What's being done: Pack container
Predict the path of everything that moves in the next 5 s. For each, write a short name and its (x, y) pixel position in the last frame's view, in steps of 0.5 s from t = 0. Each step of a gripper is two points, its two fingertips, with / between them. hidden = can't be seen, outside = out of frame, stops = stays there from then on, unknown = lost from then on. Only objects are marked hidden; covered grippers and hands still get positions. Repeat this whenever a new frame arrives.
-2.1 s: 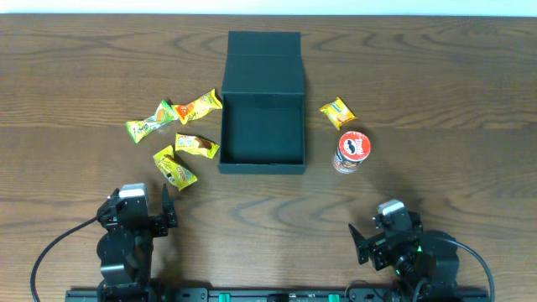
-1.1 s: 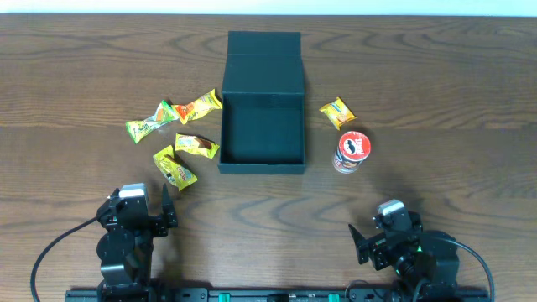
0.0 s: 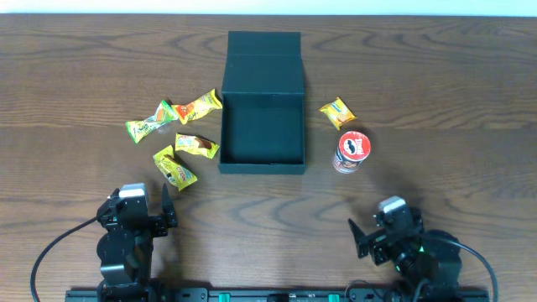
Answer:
small red Pringles can: (352, 152) (352, 152) (352, 152) (352, 152) (352, 152) (352, 152) (353, 154) (352, 153) (327, 124) (288, 103) (248, 129)
robot's right gripper: (349, 217)/(388, 198) (335, 209)/(366, 187) (340, 202)/(359, 194) (342, 165)/(370, 172) (338, 142)/(376, 156) (338, 148)/(377, 160) (339, 150)/(370, 159) (341, 150)/(367, 158) (325, 122)/(350, 130) (271, 94)/(293, 97) (243, 119)/(262, 124)

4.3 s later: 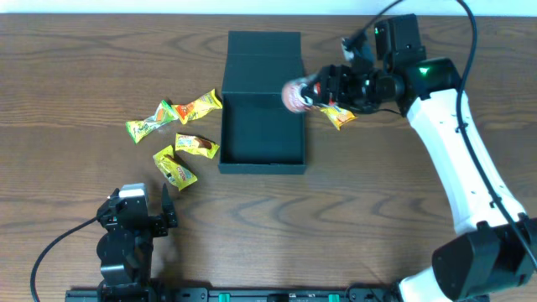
small red Pringles can: (305, 93) (264, 119) (249, 134) (252, 140) (247, 140) (240, 137) (249, 142) (265, 152) (274, 155) (275, 153) (275, 147)
robot's right gripper: (299, 90)/(322, 97) (248, 109)/(269, 110) (243, 125)/(261, 132) (247, 127)/(267, 137) (250, 125)/(268, 141) (241, 118)/(256, 137) (250, 130)/(266, 146) (263, 140)/(282, 152) (273, 143)/(292, 153) (272, 142)/(291, 148) (266, 134)/(287, 132)

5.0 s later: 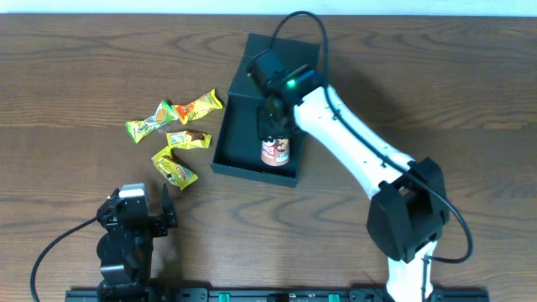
small red Pringles can: (275, 147) (271, 150) (267, 153) (264, 154) (263, 154) (262, 154) (262, 154) (263, 153) (267, 147) (271, 141) (271, 139)
robot's right gripper: (266, 134)/(287, 132) (259, 142)/(279, 130) (258, 150)/(277, 131) (256, 158)/(276, 134) (248, 162)/(270, 138) (245, 156)/(268, 139) (233, 154)/(266, 137) (228, 155)/(264, 139) (244, 140)/(283, 123) (261, 136)/(299, 123) (308, 120)/(311, 120)

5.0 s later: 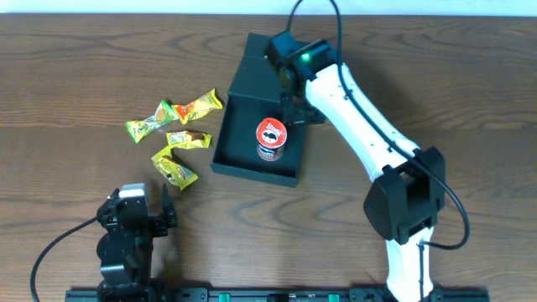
small red Pringles can: (271, 139) (271, 139) (254, 143) (243, 146) (244, 147) (245, 147) (246, 147) (254, 149) (260, 150) (255, 148) (251, 147)
robot's right gripper: (308, 120)/(311, 120) (301, 131)/(301, 131) (267, 136)/(267, 136) (266, 135)/(266, 135) (218, 137)/(257, 121) (230, 152)/(267, 138) (228, 150)/(257, 140) (235, 145)/(259, 141) (250, 143)/(274, 145) (246, 137)/(268, 144) (244, 137)/(265, 148)

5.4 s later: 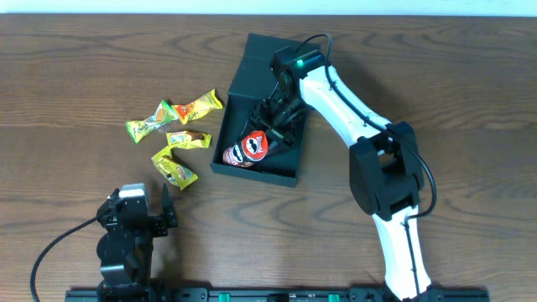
small red Pringles can: (246, 149) (254, 155) (270, 159) (270, 159) (270, 159) (270, 159) (270, 159) (270, 159) (272, 159) stops
robot's right gripper: (239, 142)/(261, 157) (247, 146)/(276, 162) (258, 135)/(295, 149) (272, 125)/(283, 126) (262, 137)/(262, 137) (234, 144)/(234, 144) (227, 157)/(227, 157) (225, 164)/(225, 164) (228, 169)/(228, 169) (230, 170)/(230, 170) (224, 157)/(224, 157)

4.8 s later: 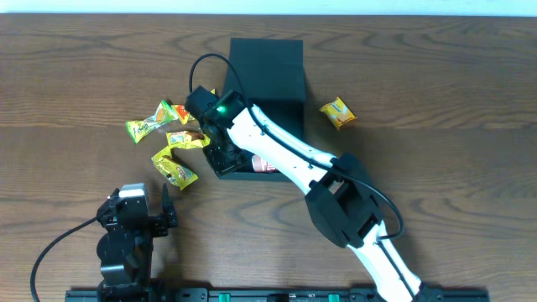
robot's right gripper: (230, 169)/(230, 169) (244, 126)/(244, 126) (283, 122)/(283, 122) (288, 132)/(288, 132) (292, 143)/(292, 143) (290, 146)/(290, 146) (268, 121)/(268, 121) (244, 148)/(244, 148) (243, 161)/(243, 161) (253, 167)/(253, 167) (256, 168)/(256, 168)

